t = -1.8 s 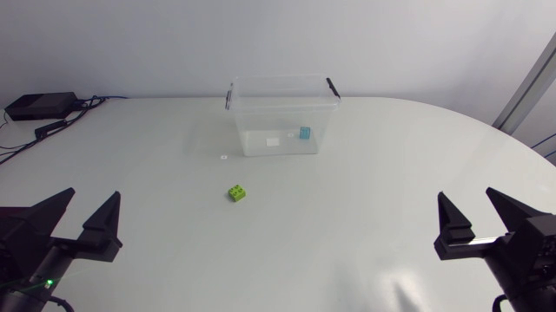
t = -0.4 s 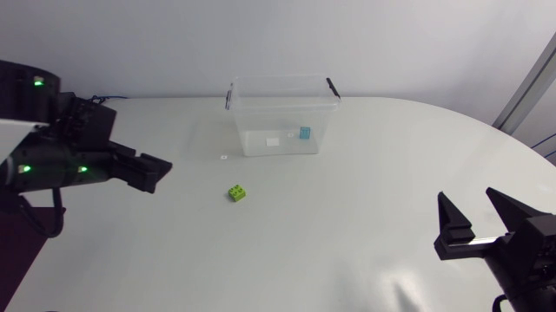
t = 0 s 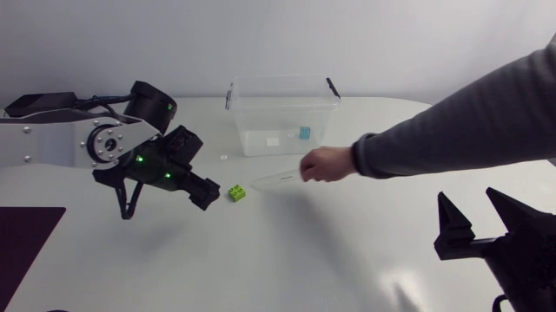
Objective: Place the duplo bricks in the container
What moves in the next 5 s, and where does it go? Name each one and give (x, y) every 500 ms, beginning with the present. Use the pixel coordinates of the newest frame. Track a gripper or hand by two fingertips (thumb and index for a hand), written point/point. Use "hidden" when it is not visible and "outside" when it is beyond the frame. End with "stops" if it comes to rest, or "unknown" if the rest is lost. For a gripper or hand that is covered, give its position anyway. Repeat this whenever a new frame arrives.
clear plastic ruler: (281, 179) (389, 168) hidden hidden hidden hidden hidden hidden hidden hidden hidden
human hand: (303, 175)/(302, 169) (420, 165)/(418, 159) outside outside outside outside outside outside outside outside outside
robot's left gripper: (191, 183)/(219, 202) (199, 196)/(223, 215) (169, 178)/(195, 197) (132, 182)/(164, 196) (28, 220)/(74, 213) outside/(20, 258) outside/(7, 296) outside outside outside outside

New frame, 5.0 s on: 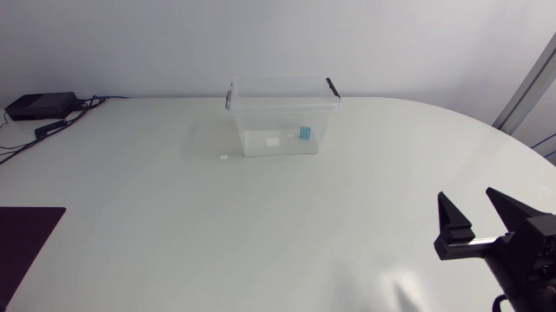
green duplo brick: hidden hidden (14, 237) (81, 172) (149, 107) (227, 91) (283, 116) (297, 128) stops
robot's left gripper: outside outside (17, 240)/(31, 236) (102, 150)/(113, 149) (161, 100)/(172, 100) (219, 63)/(230, 63) (196, 71)/(225, 68) (143, 76)/(177, 75) (79, 110)/(122, 111) (54, 159)/(103, 160) (63, 180)/(112, 183)

